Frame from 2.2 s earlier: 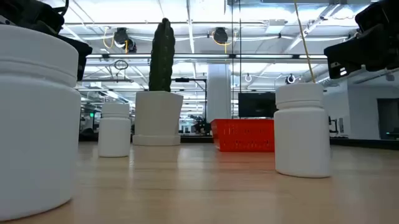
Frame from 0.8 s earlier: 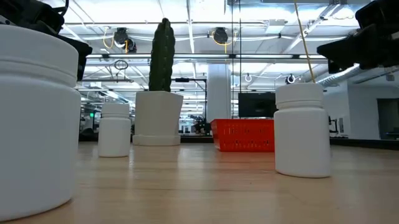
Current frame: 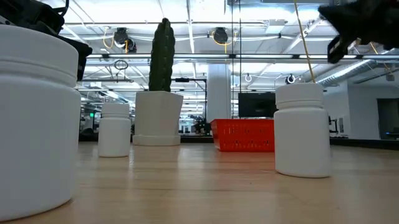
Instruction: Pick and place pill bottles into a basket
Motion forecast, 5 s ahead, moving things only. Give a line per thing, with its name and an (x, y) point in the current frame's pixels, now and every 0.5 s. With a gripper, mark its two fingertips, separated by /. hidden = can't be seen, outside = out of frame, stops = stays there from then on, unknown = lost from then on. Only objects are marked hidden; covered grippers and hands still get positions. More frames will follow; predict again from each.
white pill bottle: hidden hidden hidden hidden hidden hidden hidden hidden hidden (316, 25) (248, 68)
robot's right gripper: (323, 19)/(323, 19) outside outside outside outside outside outside outside outside (284, 1)/(280, 12) (238, 65)/(243, 66)

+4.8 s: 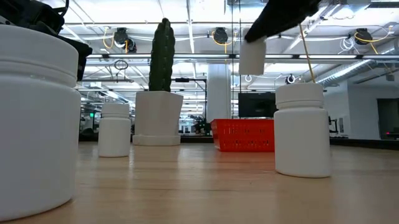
white pill bottle: (252, 52) (241, 91) (256, 125) (260, 131) stops
robot's right gripper: (246, 43)/(250, 45) (236, 82)/(241, 83) (249, 115)/(255, 116) (252, 121)/(258, 122) (252, 122)/(258, 123) (252, 122)/(258, 123) (249, 119)/(254, 120) (241, 110)/(246, 112) (247, 81)/(240, 89) (287, 7)/(259, 31) (295, 30)/(265, 56)

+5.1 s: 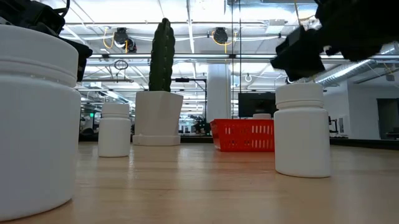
white pill bottle: (302, 130) (305, 130) (309, 129) (290, 116) (246, 88) (225, 89) (229, 121) (230, 131) stops
robot's right gripper: (301, 39)/(268, 64) (305, 76)/(268, 97) (307, 88)/(274, 102) (301, 86)/(271, 99) (229, 46)/(228, 55) (221, 80)/(226, 84) (222, 104)/(228, 107) (220, 121)/(227, 122) (220, 120)/(227, 121) (220, 113)/(226, 115) (219, 112)/(225, 114)

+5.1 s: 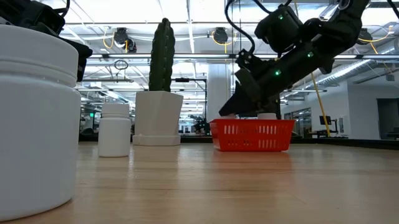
robot's left gripper: (89, 52)/(87, 50) (89, 52)/(87, 50) (89, 52)/(87, 50) (89, 52)/(87, 50) (89, 52)/(87, 50) (89, 52)/(87, 50) (89, 52)/(87, 50) (89, 52)/(87, 50) (95, 34)/(92, 31) (94, 59)/(91, 56) (107, 23)/(103, 20)
robot's right gripper: (221, 115)/(226, 116) (221, 116)/(226, 117) (220, 117)/(226, 119) (220, 117)/(226, 119) (220, 117)/(227, 119) (213, 94)/(220, 99) (244, 40)/(244, 41) outside outside (339, 1)/(338, 1) (339, 3)/(339, 3)

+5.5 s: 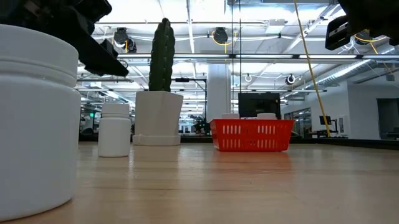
white pill bottle: (115, 130) (115, 130) (115, 130) (115, 130) (143, 111) (173, 81) (212, 62) (245, 87) (248, 105) (247, 111) (247, 119)
robot's left gripper: (126, 73)/(112, 63) (124, 104)/(103, 94) (127, 114)/(108, 108) (125, 114)/(112, 109) (145, 99)/(138, 96) (174, 68)/(172, 62) (211, 46)/(211, 39) (246, 79)/(249, 75) (247, 89)/(250, 86) (247, 96)/(250, 94) (246, 109)/(249, 109)

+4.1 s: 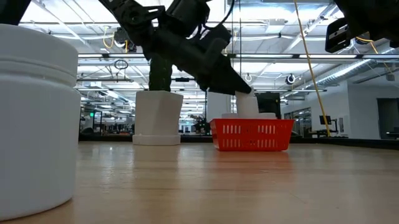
white pill bottle: (247, 107) (247, 112) (247, 122) (247, 129) stops
white pill bottle: (22, 123) (22, 123) (22, 123) (22, 123) (22, 123) (22, 123) (22, 123) (22, 123) (22, 123) (22, 123) (38, 123)
robot's left gripper: (247, 93)/(250, 90) (247, 96)/(250, 94) (247, 112)/(250, 112) (248, 115)/(252, 114) (240, 91)/(244, 88) (157, 55)/(134, 39) outside (82, 13)/outside (112, 35)/outside (100, 67)/outside (95, 79)/outside
robot's right gripper: (339, 9)/(338, 9) (339, 10)/(338, 10) (339, 11)/(338, 11) (339, 16)/(338, 16) stops

